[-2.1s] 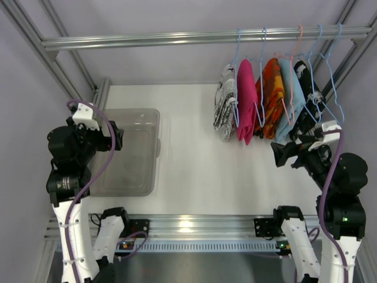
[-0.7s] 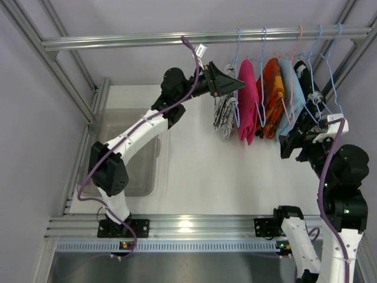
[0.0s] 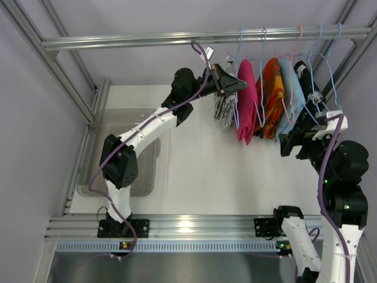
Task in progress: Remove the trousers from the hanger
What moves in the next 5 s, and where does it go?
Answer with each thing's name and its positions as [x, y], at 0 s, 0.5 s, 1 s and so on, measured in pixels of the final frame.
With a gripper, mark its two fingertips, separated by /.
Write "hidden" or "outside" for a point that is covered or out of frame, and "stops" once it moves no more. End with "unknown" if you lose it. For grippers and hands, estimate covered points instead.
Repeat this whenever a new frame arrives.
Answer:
black-and-white newsprint trousers: [226, 96] [224, 100] [221, 86] [204, 109] [221, 124] [218, 136] [214, 131] [209, 125] [204, 123] [203, 122] [208, 122]
light blue wire hanger: [236, 81] [235, 80] [222, 79] [209, 120] [211, 120] [207, 121] [201, 114] [196, 110] stops
robot's left gripper: [248, 84]/[248, 84] [248, 81]/[248, 81] [232, 85]/[232, 85] [218, 130]/[218, 131] [215, 128]/[215, 128] [214, 124]/[214, 124] [206, 115]/[206, 115] [201, 110]/[201, 110] [194, 107]/[194, 107] [197, 110]/[198, 110] [199, 110]/[200, 110]
robot's right gripper: [281, 133]/[308, 130] [278, 131]/[305, 127] [271, 116]/[293, 111] [246, 92]/[252, 91] [212, 106]/[214, 106] [208, 107]/[211, 107] [211, 111]/[215, 110] [188, 102]/[191, 104] [202, 102]/[205, 102] [193, 99]/[197, 102] [184, 94]/[184, 94]

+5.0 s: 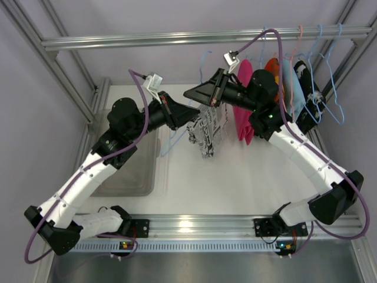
black-and-white newsprint trousers: [208, 122] [213, 115] [216, 92] [217, 91] [216, 89] [217, 93] [216, 93] [216, 96] [207, 110] [174, 107] [128, 104]
light blue wire hanger: [193, 108] [203, 109] [213, 95] [213, 94] [212, 94] [212, 101] [213, 103] [214, 109] [214, 126] [201, 122] [199, 120]
robot's left gripper: [200, 110]/[200, 110] [150, 93]/[162, 98] [164, 140]/[176, 155] [181, 125]/[197, 143] [192, 123]/[208, 141] [193, 113]/[210, 131] [197, 109]/[215, 127] [202, 104]/[212, 114] [195, 102]/[196, 103] [156, 78]/[157, 79] [82, 52]/[84, 52]
robot's right gripper: [184, 94]/[184, 94] [194, 98]/[194, 98] [202, 88]/[201, 88] [201, 89]/[201, 89] [201, 89]/[200, 88] [199, 96]/[199, 95] [200, 99]/[199, 98] [201, 105]/[201, 104] [205, 124]/[205, 123] [205, 138]/[205, 138] [205, 139]/[205, 139]

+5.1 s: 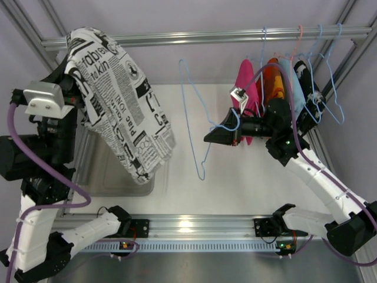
black-and-white newsprint trousers: [121, 103] [84, 121] [121, 133] [104, 140] [128, 155] [133, 156] stops
light blue wire hanger: [199, 120] [197, 121] [197, 123] [197, 123] [198, 121] [200, 119] [202, 119] [200, 121] [195, 119] [169, 110] [126, 92]
robot's left gripper: [73, 51]/[75, 52] [77, 88]/[78, 88] [95, 105]/[96, 105] [77, 103]/[78, 104] [109, 129]/[110, 129] [124, 141]/[141, 157] [162, 132]/[176, 149] [184, 133]/[197, 151] [191, 136]/[192, 137] [170, 125]/[170, 125] [130, 110]/[130, 110]
robot's right gripper: [204, 138]/[204, 138] [203, 137]/[203, 137] [204, 139]/[204, 138] [203, 137]/[203, 137] [203, 137]/[203, 137] [204, 134]/[204, 134] [200, 125]/[200, 125] [198, 122]/[198, 122] [197, 121]/[197, 121] [194, 116]/[205, 124] [200, 118]/[213, 116]

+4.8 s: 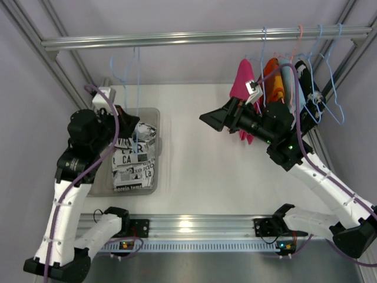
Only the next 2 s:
light blue wire hanger: [131, 97] [116, 80] [115, 82] [116, 85] [117, 87]
robot's left gripper: [139, 118]/[139, 118] [124, 92]/[124, 92] [125, 99]/[125, 99] [108, 106]/[130, 105] [119, 104]/[141, 111]
robot's right gripper: [201, 116]/[212, 116] [200, 119]/[213, 116] [201, 120]/[213, 116] [204, 121]/[218, 112] [251, 100]/[272, 92]

